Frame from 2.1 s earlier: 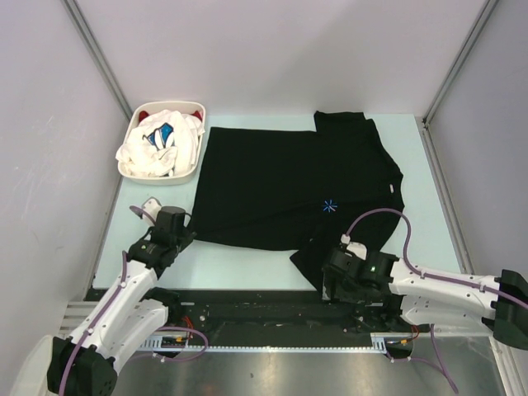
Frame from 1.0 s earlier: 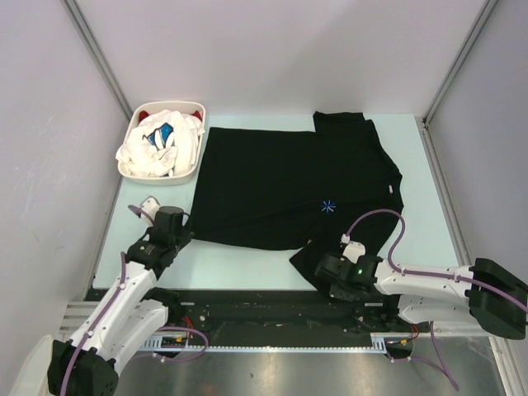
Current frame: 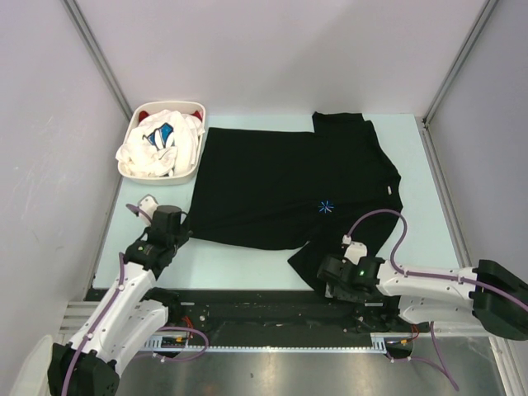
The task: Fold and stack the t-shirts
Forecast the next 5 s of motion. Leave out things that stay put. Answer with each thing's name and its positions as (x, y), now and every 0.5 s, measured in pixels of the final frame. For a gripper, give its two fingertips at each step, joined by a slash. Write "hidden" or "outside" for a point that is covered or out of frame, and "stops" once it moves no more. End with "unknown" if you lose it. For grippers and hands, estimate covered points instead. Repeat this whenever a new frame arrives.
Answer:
black t-shirt: (304, 191) (304, 191) (302, 190) (298, 192) (295, 193) (294, 187) (294, 183) stops
robot's left gripper: (181, 231)/(181, 231) (180, 231)/(180, 231) (182, 223)/(182, 223) (179, 226)/(179, 226) (172, 230)/(172, 230) (178, 220)/(178, 220) (179, 207)/(179, 207) (184, 196)/(184, 196) (189, 185)/(189, 185) (176, 193)/(195, 176) (186, 210)/(206, 192)
robot's right gripper: (331, 293)/(350, 296) (336, 293)/(336, 293) (336, 269)/(336, 269) (361, 246)/(361, 246) (384, 232)/(384, 232) (389, 214)/(389, 214) (381, 192)/(381, 192) (368, 185)/(368, 185) (357, 182)/(357, 182) (336, 153)/(354, 166) (334, 153)/(357, 166)

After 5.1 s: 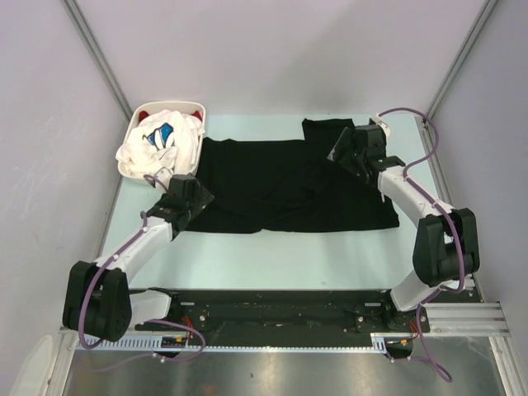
robot's left gripper: (186, 213)/(206, 195) (192, 232)/(212, 214) (200, 237)/(215, 216) (205, 235)/(207, 231) (204, 233)/(212, 218) (201, 238)/(210, 220) (205, 228)/(205, 228) (204, 229)/(204, 229) stops
robot's right gripper: (332, 155)/(355, 168) (355, 202)/(379, 218) (358, 223)/(378, 244) (369, 222)/(385, 245) (372, 217)/(387, 241) (370, 216)/(385, 239) (373, 216)/(386, 239) (376, 215)/(389, 239) (373, 219)/(379, 238) (378, 218)/(381, 227) (383, 220)/(383, 220)

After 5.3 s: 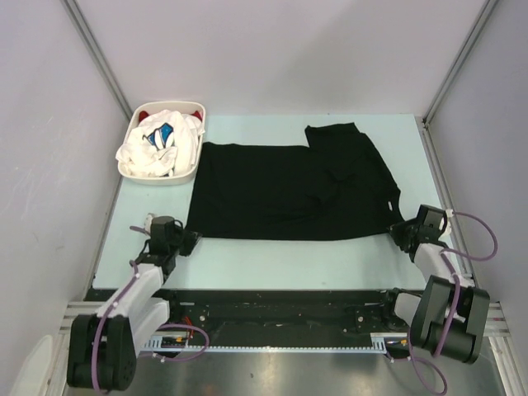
black t-shirt: (297, 188) (299, 201) (302, 209) stops
robot's left gripper: (198, 234)/(198, 234) (195, 249)/(195, 249) (187, 258)/(198, 235) (186, 231)/(200, 208) (193, 217)/(207, 197) (194, 216)/(209, 197) (194, 216)/(209, 197) (194, 216)/(209, 197) (192, 217)/(208, 198) (191, 220)/(207, 201) (191, 222)/(207, 203)
robot's right gripper: (390, 229)/(390, 229) (393, 248)/(393, 248) (389, 242)/(400, 268) (362, 195)/(385, 212) (337, 193)/(353, 197) (336, 193)/(344, 195) (342, 191)/(342, 191) (342, 176)/(352, 179) (316, 165)/(343, 169) (298, 207)/(323, 201) (307, 214)/(326, 207)

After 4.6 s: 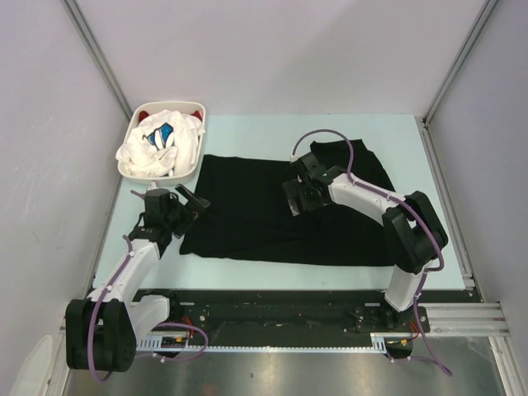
robot's left gripper: (191, 222)/(207, 203) (191, 222)/(207, 203) (192, 222)/(208, 203) (192, 222)/(208, 204) (192, 222)/(208, 204) (191, 222)/(208, 204) (190, 211)/(209, 193) (198, 188)/(219, 175) (215, 245)/(232, 233) (223, 263)/(240, 248) (237, 258)/(253, 244)
robot's right gripper: (297, 212)/(321, 204) (310, 214)/(324, 209) (315, 214)/(318, 212) (317, 211)/(317, 211) (314, 204)/(314, 204) (308, 207)/(314, 206) (322, 180)/(350, 183) (345, 167)/(370, 177) (324, 216)/(351, 223) (297, 245)/(322, 249) (305, 256)/(328, 267)

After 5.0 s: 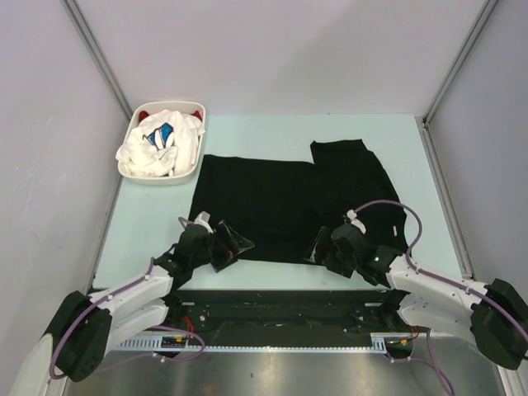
black t-shirt: (302, 209) (302, 209) (302, 209) (302, 209) (303, 212) (304, 215) (305, 218) (306, 222) stops
robot's left gripper: (237, 258)/(252, 244) (233, 264)/(244, 249) (229, 260)/(233, 252) (229, 256)/(229, 256) (230, 253)/(230, 253) (242, 263)/(242, 263) (249, 274)/(249, 274) (234, 284)/(245, 265) (217, 281)/(233, 262) (232, 253)/(254, 239) (244, 233)/(262, 219)
robot's right gripper: (305, 256)/(328, 267) (318, 249)/(334, 268) (324, 245)/(333, 260) (332, 258)/(332, 258) (332, 262)/(332, 262) (332, 269)/(332, 269) (332, 270)/(332, 270) (333, 279)/(333, 279) (330, 259)/(353, 277) (376, 219)/(397, 241) (387, 233)/(408, 255)

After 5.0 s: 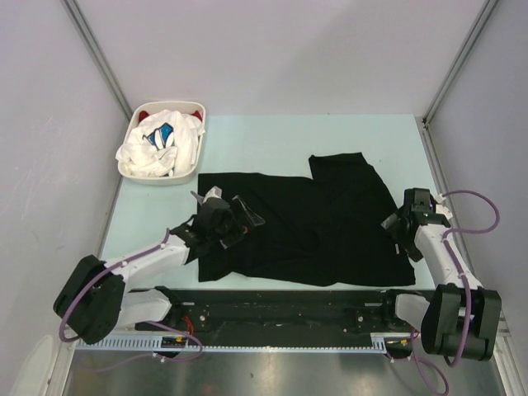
robot's left gripper: (244, 235)/(262, 220) (243, 241)/(257, 225) (245, 244)/(258, 228) (243, 243)/(256, 228) (234, 234)/(249, 220) (228, 192)/(245, 176) (221, 183)/(239, 167) (217, 185)/(234, 169) stops
robot's right gripper: (389, 232)/(410, 254) (381, 244)/(399, 261) (392, 251)/(392, 251) (409, 243)/(415, 248) (402, 200)/(427, 220) (359, 163)/(384, 176) (368, 152)/(385, 164) (357, 144)/(368, 151) (361, 153)/(370, 159) (366, 156)/(375, 161) (365, 155)/(373, 160)

